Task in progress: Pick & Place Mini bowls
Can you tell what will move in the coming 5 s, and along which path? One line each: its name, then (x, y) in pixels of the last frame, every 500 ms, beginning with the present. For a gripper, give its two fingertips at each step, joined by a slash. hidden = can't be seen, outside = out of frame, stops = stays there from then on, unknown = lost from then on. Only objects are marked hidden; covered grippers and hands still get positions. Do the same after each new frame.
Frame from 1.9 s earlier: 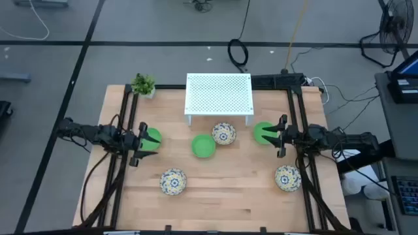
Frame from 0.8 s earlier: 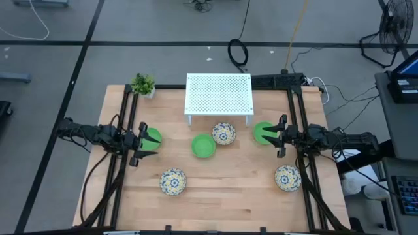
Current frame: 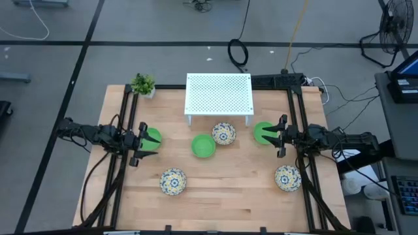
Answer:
robot's right gripper: (261, 137)/(261, 131) (261, 137)/(261, 131) (261, 137)/(261, 131) (261, 137)/(261, 131) (262, 138)/(261, 133) (260, 133)/(260, 126) (226, 146)/(227, 135) (220, 147)/(220, 137) (225, 147)/(225, 137) (226, 145)/(226, 140) (226, 142)/(226, 142)

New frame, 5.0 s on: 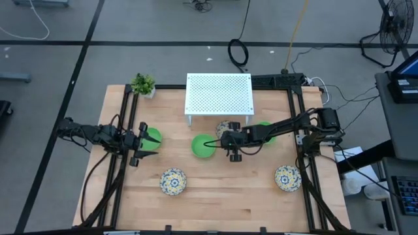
patterned ceramic mini bowl: (227, 133) (226, 134) (225, 138) (220, 137) (227, 97) (242, 80) (247, 84) stops
robot's right gripper: (226, 142)/(226, 142) (225, 144)/(225, 144) (224, 149)/(224, 149) (218, 152)/(218, 152) (222, 110)/(222, 110) (240, 89)/(240, 88) (242, 95)/(242, 95) (241, 98)/(242, 97) (237, 99)/(237, 97) (237, 96)/(238, 93) (236, 97)/(238, 90)

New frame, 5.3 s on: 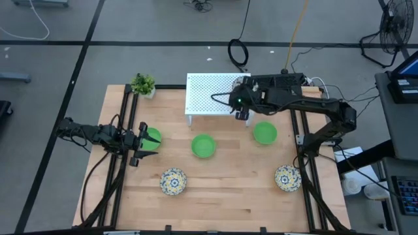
robot's right gripper: (236, 99)/(238, 88) (242, 124)/(245, 113) (263, 168)/(268, 159) (273, 177)/(279, 169) (275, 185)/(281, 178) stops

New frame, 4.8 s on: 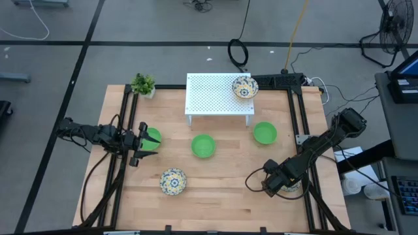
patterned ceramic mini bowl: (288, 178) (288, 178) (288, 178) (288, 178) (287, 179) (284, 180) (278, 174) (265, 158) (252, 143) (243, 114) (242, 84)
robot's right gripper: (274, 184)/(280, 178) (274, 184)/(280, 178) (272, 186)/(277, 179) (272, 185)/(277, 178) (272, 188)/(278, 182) (266, 189)/(272, 183) (269, 182)/(273, 179) (267, 182)/(268, 182) (252, 168)/(252, 168) (236, 127)/(236, 127) (232, 80)/(232, 80)

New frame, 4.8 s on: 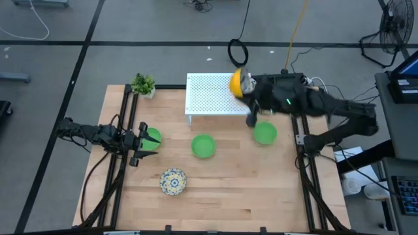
robot's right gripper: (236, 94)/(236, 94) (229, 86)/(229, 86) (236, 92)/(236, 92) (240, 93)/(240, 93) (241, 96)/(241, 96) (240, 96)/(240, 95) (241, 94)/(242, 92) (240, 95)/(242, 89) (239, 96)/(243, 88) (240, 94)/(244, 85) (240, 92)/(245, 83)

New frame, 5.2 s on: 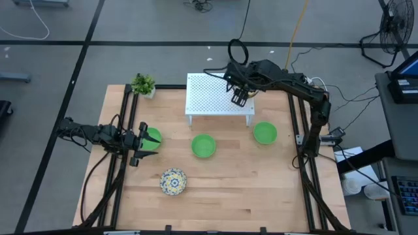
robot's left gripper: (160, 143)/(158, 153) (160, 143)/(158, 153) (160, 143)/(158, 153) (160, 143)/(158, 153) (160, 143)/(158, 153) (160, 143)/(158, 153) (160, 143)/(158, 153) (159, 141)/(157, 152) (146, 131)/(142, 141) (158, 134)/(155, 144) (160, 126)/(156, 135)
robot's right gripper: (241, 90)/(246, 80) (237, 93)/(243, 84) (239, 98)/(243, 90) (236, 94)/(241, 88) (203, 127)/(204, 120) (200, 174)/(196, 162) (216, 164)/(214, 152) (242, 152)/(242, 142) (251, 138)/(252, 127) stops

